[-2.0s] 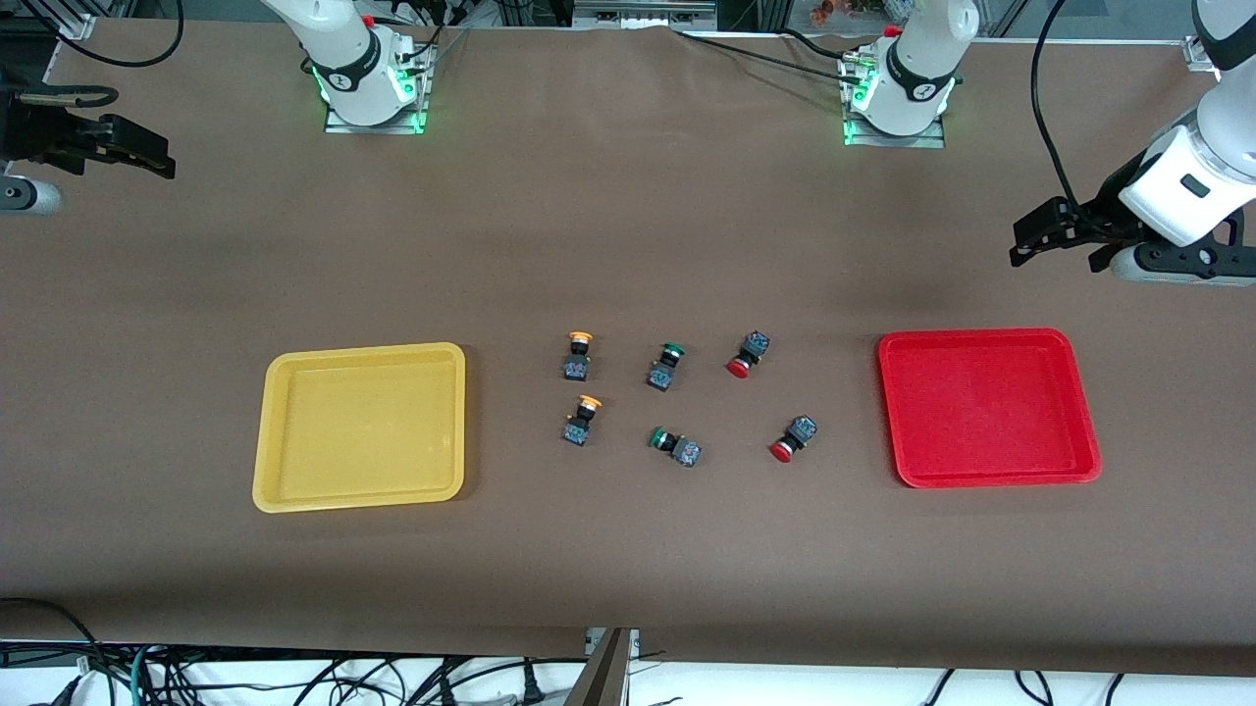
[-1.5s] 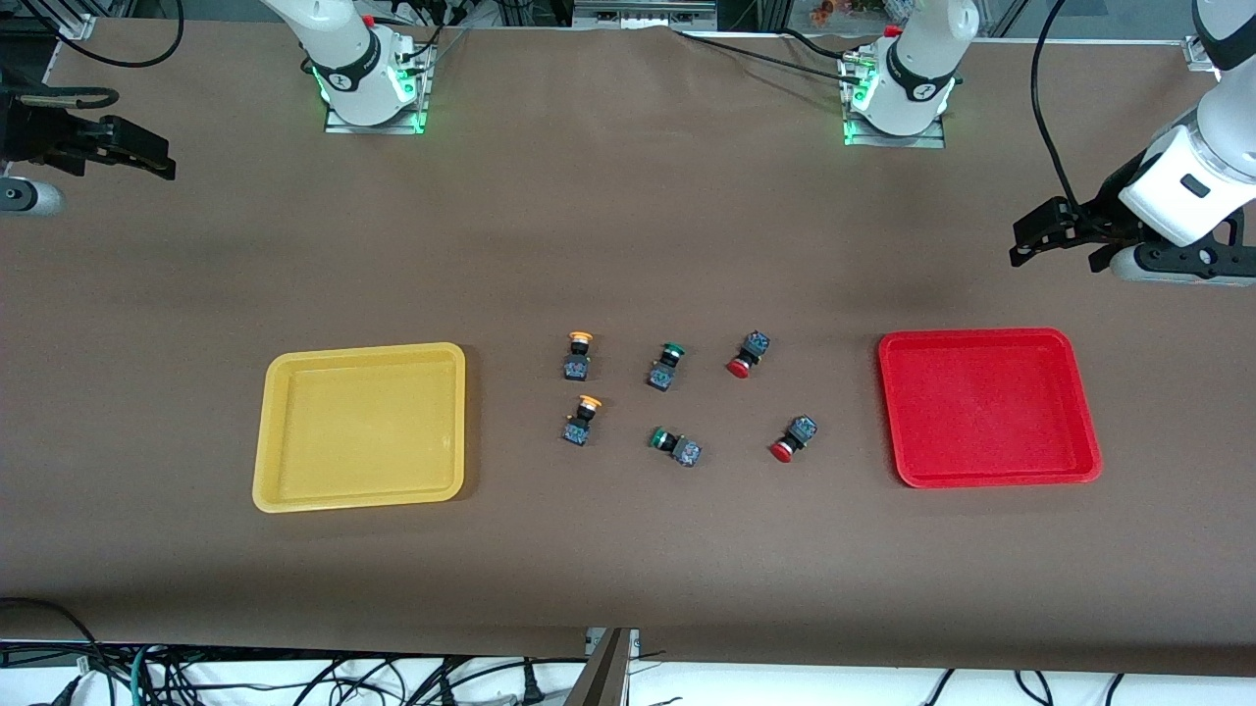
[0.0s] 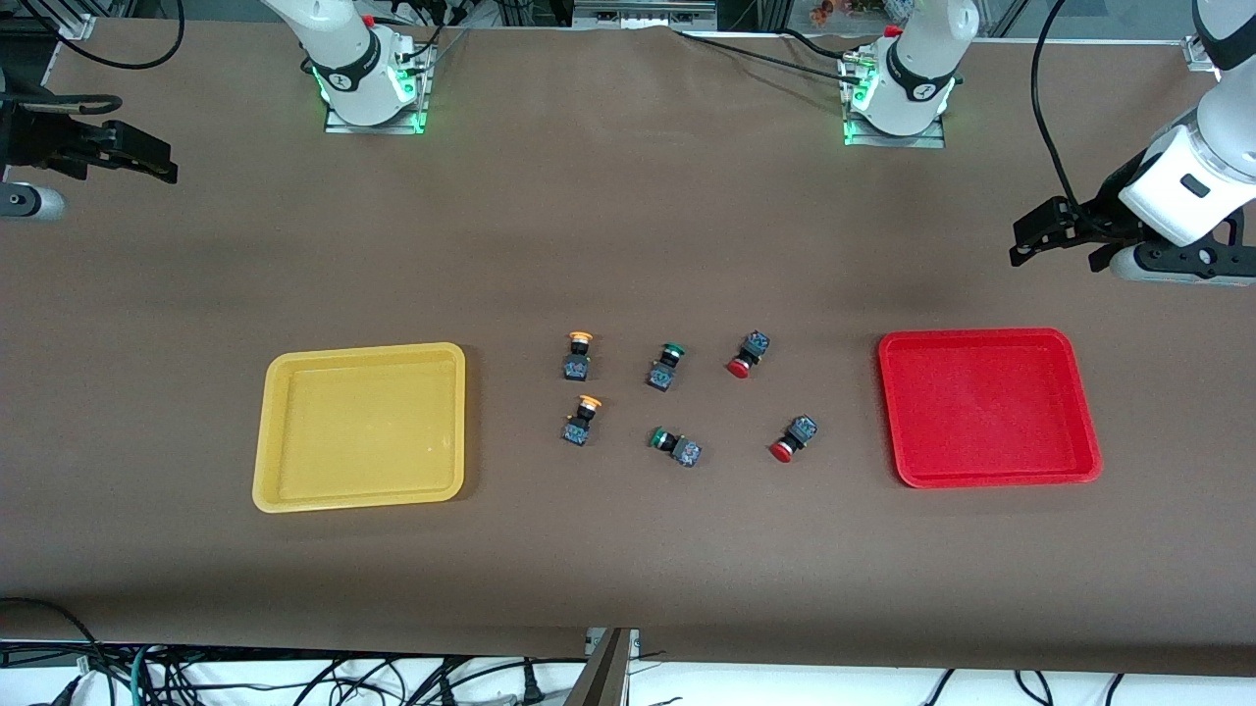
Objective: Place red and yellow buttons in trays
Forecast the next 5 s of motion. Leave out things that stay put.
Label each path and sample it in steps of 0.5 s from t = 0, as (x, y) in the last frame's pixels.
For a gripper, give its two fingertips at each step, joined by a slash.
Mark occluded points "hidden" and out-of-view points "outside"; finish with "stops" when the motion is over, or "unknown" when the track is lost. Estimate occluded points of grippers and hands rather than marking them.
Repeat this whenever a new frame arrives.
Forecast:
robot's left gripper: (1014, 259)/(1087, 263) (1015, 259)/(1087, 263) (1014, 259)/(1087, 263) (1012, 255)/(1085, 260) (1008, 252)/(1081, 257) (955, 272)/(1021, 279) (866, 360)/(924, 375) (824, 403)/(862, 445) (791, 411)/(826, 451) (775, 407)/(808, 441) (818, 409)/(835, 426)
robot's right gripper: (89, 172)/(172, 176) (103, 187)/(183, 191) (134, 215)/(209, 218) (238, 278)/(306, 278) (359, 331)/(421, 337) (467, 346)/(524, 357) (527, 356)/(579, 364) (547, 368)/(597, 375) (556, 370)/(591, 375) (547, 375)/(569, 377) (406, 413)/(430, 413)

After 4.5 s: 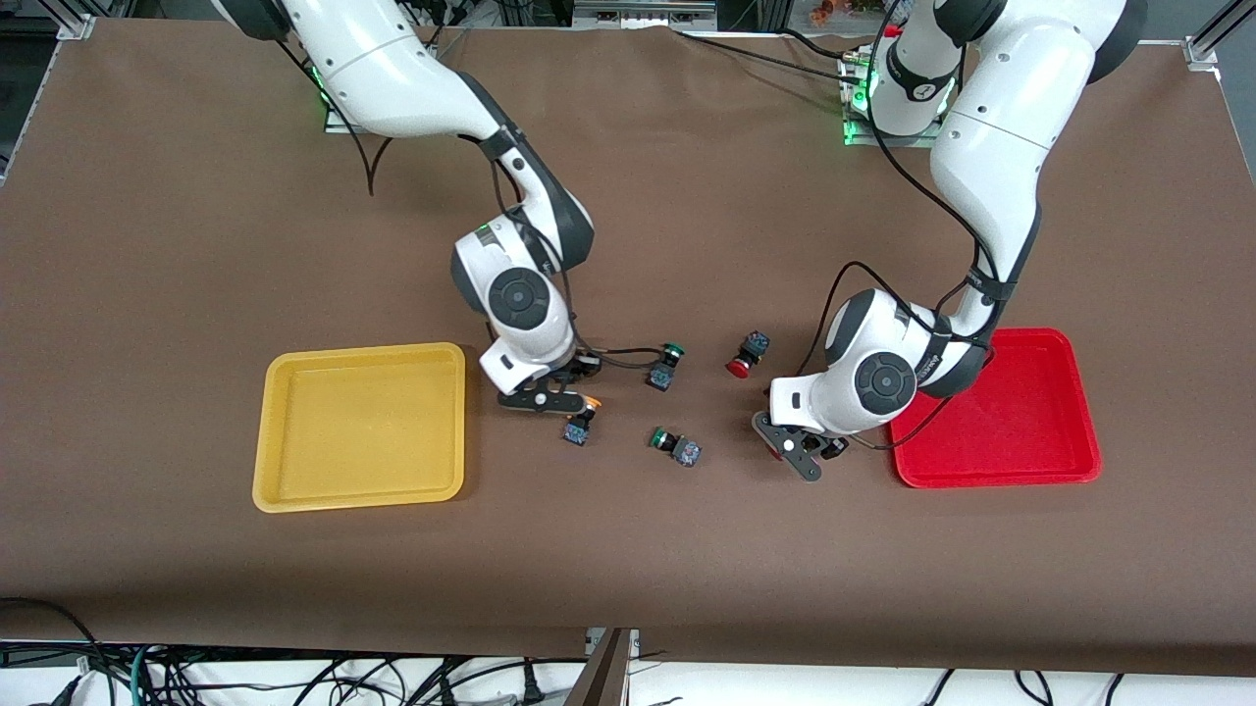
yellow push button: hidden hidden (351, 400) hidden hidden (324, 404) (324, 404) (324, 404) (324, 404) (324, 404) hidden
yellow push button: (581, 420) (581, 420) (581, 420) (581, 420) (581, 420) (581, 420) (581, 420) (578, 420) (552, 420) (443, 423) (388, 413)
red push button: (748, 353) (748, 353) (748, 353) hidden hidden hidden hidden hidden hidden hidden (1017, 420)
robot's left gripper: (774, 406)/(808, 442) (809, 412)/(826, 429) (943, 394)/(963, 409) (920, 383)/(959, 413) (785, 342)/(832, 371) (731, 332)/(776, 354) (734, 336)/(767, 352) (786, 352)/(806, 362) (928, 371)/(949, 386) (1041, 393)/(1059, 411) (1004, 381)/(1045, 424)
robot's right gripper: (552, 374)/(574, 376) (418, 411)/(442, 410) (331, 416)/(354, 418) (304, 416)/(332, 418) (362, 419)/(416, 422) (473, 411)/(523, 426) (538, 408)/(586, 423) (550, 416)/(592, 430) (548, 423)/(570, 429) (423, 430)/(448, 432) (368, 417)/(393, 417)

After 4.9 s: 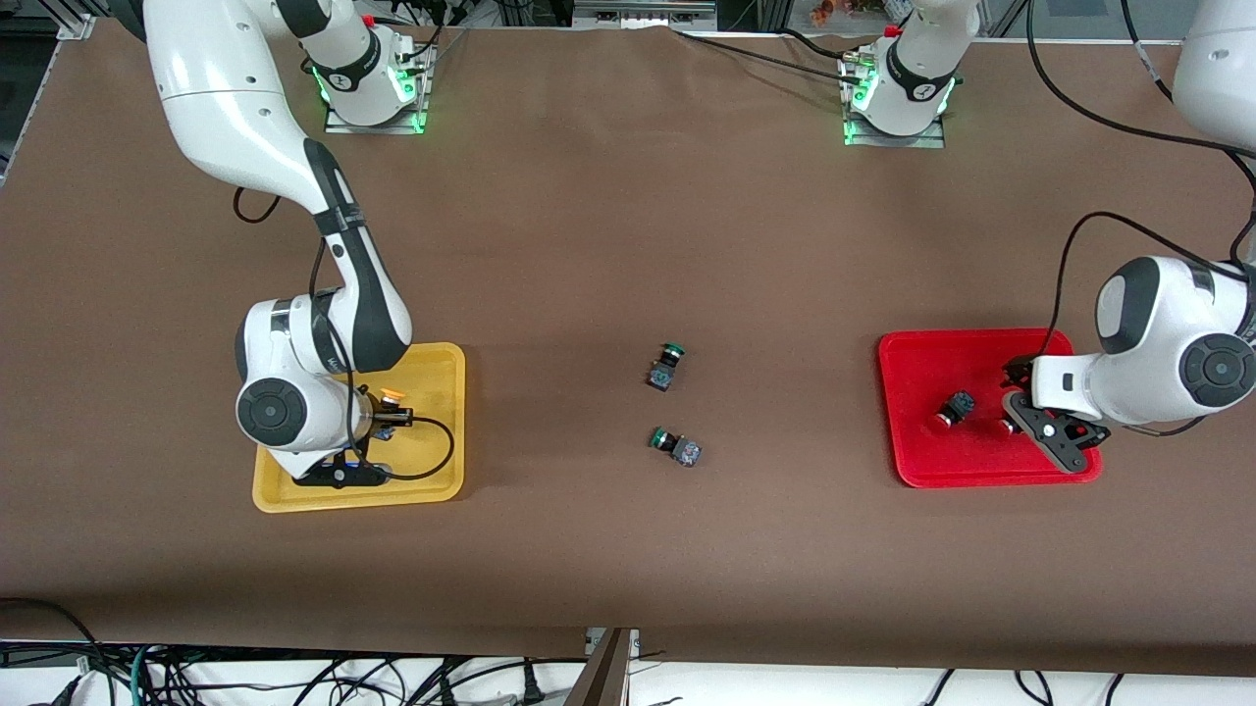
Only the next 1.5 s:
robot's left gripper: (1010, 385)/(1049, 428) (943, 343)/(1000, 376) (922, 336)/(992, 358) (1045, 272)/(1121, 276)
robot's right gripper: (371, 419)/(396, 419) (372, 414)/(404, 414) (307, 369)/(369, 367) (222, 286)/(293, 286)

